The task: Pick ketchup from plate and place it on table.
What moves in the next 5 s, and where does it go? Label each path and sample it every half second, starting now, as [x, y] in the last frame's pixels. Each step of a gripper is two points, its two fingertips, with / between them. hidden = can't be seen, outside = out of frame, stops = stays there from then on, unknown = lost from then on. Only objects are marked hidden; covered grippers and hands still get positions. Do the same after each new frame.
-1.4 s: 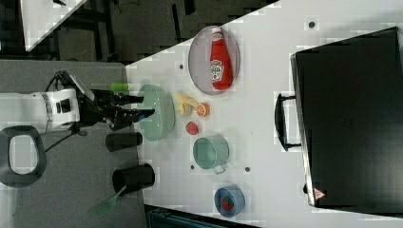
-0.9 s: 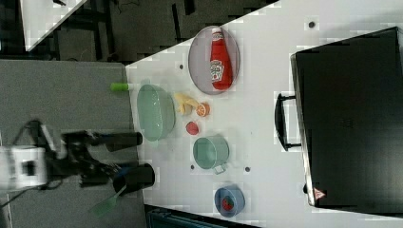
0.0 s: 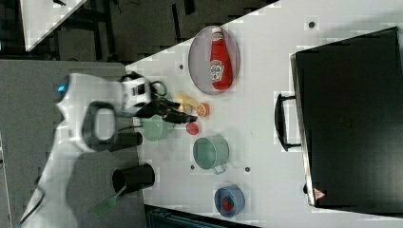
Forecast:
red ketchup bottle: [220, 62] [220, 62] [220, 62] [220, 62] [217, 60] [214, 57] [209, 56] [179, 66] [148, 76] [188, 106] [220, 122]
black robot gripper: [197, 118]/[181, 105] [211, 97]/[197, 92] [221, 78]/[208, 77] [229, 66]/[214, 66] [228, 64]/[215, 64] [227, 63]/[216, 63] [224, 63]/[214, 63] [196, 77]/[186, 76] [168, 90]/[158, 89] [204, 120]/[194, 118] [234, 136]/[222, 133]

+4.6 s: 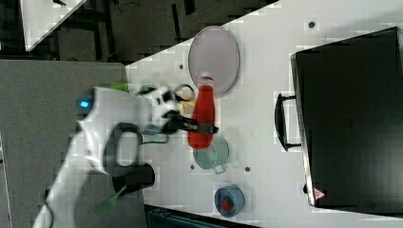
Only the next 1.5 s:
red ketchup bottle: [203, 115] [223, 122] [236, 123] [248, 123]
black robot gripper: [218, 130]/[207, 127] [235, 135]/[222, 132] [238, 133]/[223, 130] [241, 131]/[224, 127]

